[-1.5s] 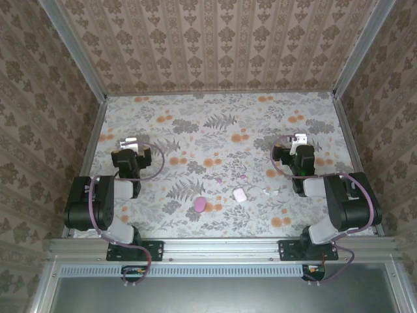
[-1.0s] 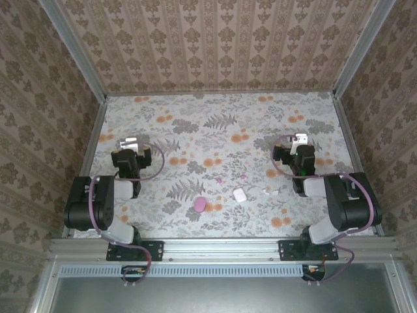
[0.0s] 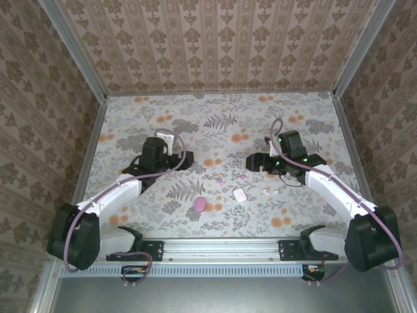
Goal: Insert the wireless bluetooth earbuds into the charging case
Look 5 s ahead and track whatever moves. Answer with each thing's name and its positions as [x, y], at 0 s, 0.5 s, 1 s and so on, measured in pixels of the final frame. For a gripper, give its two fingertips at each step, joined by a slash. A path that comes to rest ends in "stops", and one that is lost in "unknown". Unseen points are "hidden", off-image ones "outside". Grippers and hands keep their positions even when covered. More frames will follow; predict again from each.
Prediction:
white charging case: [240, 195] hidden hidden hidden hidden hidden hidden [235, 184] hidden hidden hidden
robot's left gripper: [172, 153]/[190, 155] [180, 161]/[199, 164] [175, 162]/[194, 163] [171, 161]/[191, 161] [170, 162]/[190, 161] [180, 157]/[197, 157] [202, 157]/[212, 158] [187, 153]/[199, 152] [179, 155]/[192, 154] [168, 154]/[182, 152] [168, 154]/[183, 152]
robot's right gripper: [247, 164]/[263, 166] [237, 193]/[251, 193] [236, 200]/[249, 194] [235, 201]/[247, 194] [237, 198]/[246, 193] [233, 183]/[241, 174] [234, 178]/[240, 168] [228, 187]/[242, 181] [227, 192]/[242, 184] [223, 190]/[236, 182] [226, 188]/[235, 182]

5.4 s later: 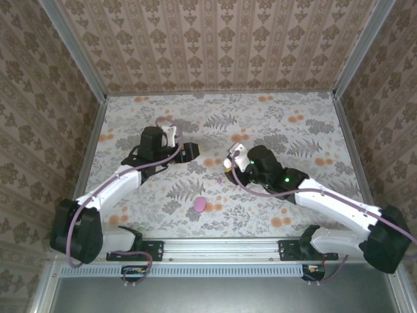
white charging case: [229, 164] [226, 159] [227, 156] [227, 155] [212, 143] [217, 144] [227, 141] [231, 140] stops
robot's left gripper: [188, 151]/[200, 150] [215, 143]/[222, 143] [219, 153]/[226, 156] [224, 155]/[226, 155] [209, 144]/[212, 146] [216, 144]/[218, 148] [227, 142]/[229, 145] [230, 140]/[231, 143] stops
robot's right gripper: [227, 170]/[235, 162] [224, 162]/[231, 152] [223, 162]/[229, 152] [223, 161]/[229, 151] [229, 154]/[248, 140] [232, 127]/[245, 137] [227, 133]/[236, 143] [227, 133]/[233, 141] [227, 128]/[231, 134] stops

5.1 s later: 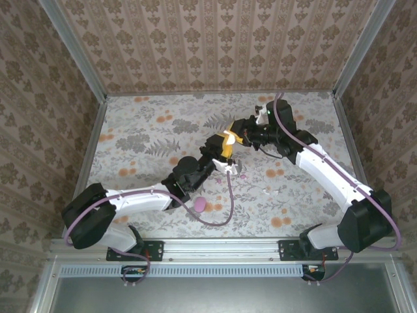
white charging case: [229, 138] [235, 135] [241, 132] [239, 134] [238, 135] [239, 135] [239, 137] [240, 138] [224, 134] [222, 125] [224, 124]
robot's left gripper: [227, 136]/[230, 144] [207, 133]/[218, 152] [213, 135]/[217, 142] [229, 137]/[230, 143] [237, 137]/[237, 142] [238, 135]/[239, 139] [239, 136]/[239, 139] [239, 138]/[239, 139] [223, 134]/[225, 137] [222, 125]/[224, 129] [226, 125]/[227, 129]
robot's right gripper: [229, 130]/[230, 134] [245, 121]/[248, 123] [238, 126]/[240, 125] [236, 128]/[237, 126] [235, 129]/[236, 127] [234, 130]/[235, 128] [234, 130]/[235, 128] [234, 131]/[235, 128] [245, 116]/[252, 113] [239, 130]/[245, 120] [231, 131]/[235, 123]

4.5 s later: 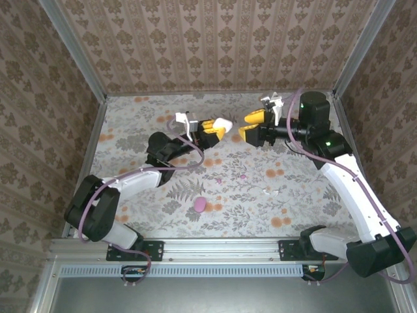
robot's left gripper: [222, 125]/[224, 129] [226, 125]/[227, 129] [227, 125]/[228, 129] [228, 127]/[229, 131] [224, 122]/[226, 126] [224, 122]/[225, 127] [226, 124]/[227, 129] [226, 125]/[227, 129] [225, 121]/[226, 131] [223, 124]/[224, 138] [223, 131]/[223, 145]
robot's right gripper: [239, 130]/[245, 120] [231, 131]/[235, 123] [229, 125]/[233, 119] [234, 117]/[238, 112] [236, 118]/[240, 120] [236, 122]/[241, 113] [231, 123]/[231, 115] [230, 120]/[230, 118] [230, 121]/[230, 119] [232, 125]/[232, 123] [232, 129]/[232, 128]

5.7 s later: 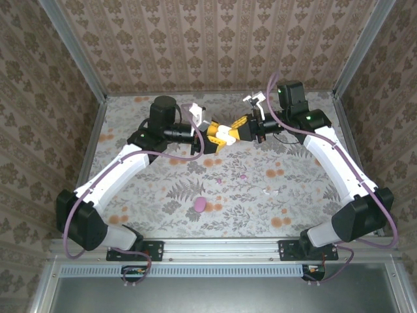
white charging case: [226, 135] [226, 134] [226, 134] [225, 140] [223, 148] stops
robot's left gripper: [225, 134]/[226, 144] [225, 135]/[225, 145] [226, 136]/[226, 142] [225, 141]/[225, 145] [222, 153]/[223, 158] stops
robot's right gripper: [230, 133]/[230, 131] [229, 132]/[230, 131] [231, 132]/[233, 125] [264, 129]/[272, 131] [273, 181]/[282, 185] [275, 193]/[283, 195] [272, 192]/[280, 194] [270, 191]/[277, 192] [270, 192]/[279, 195] stops

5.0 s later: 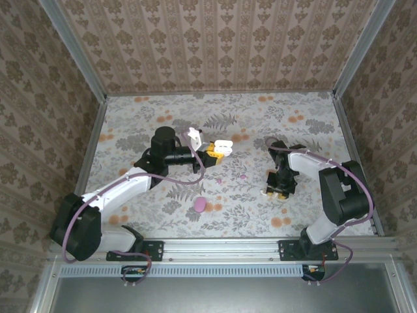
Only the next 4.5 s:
white charging case: [223, 148] [223, 148] [225, 149] [227, 148] [231, 146] [234, 145] [235, 144] [235, 142] [235, 141] [235, 138]
white earbud: [274, 195] [274, 195] hidden hidden hidden [237, 146] [236, 144] [235, 142] stops
robot's left gripper: [222, 151]/[223, 156] [222, 151]/[223, 156] [223, 151]/[224, 155] [227, 154]/[227, 158] [232, 151]/[233, 155] [233, 148]/[234, 152] [234, 148]/[235, 152] [234, 146]/[235, 150] [234, 145]/[235, 149] [234, 142]/[236, 146]
robot's right gripper: [271, 195]/[279, 197] [271, 193]/[277, 195] [271, 185]/[276, 187] [265, 148]/[269, 148] [246, 139]/[250, 136] [240, 139]/[244, 136] [240, 142]/[244, 138] [238, 142]/[243, 138] [236, 142]/[244, 135] [232, 144]/[242, 135]

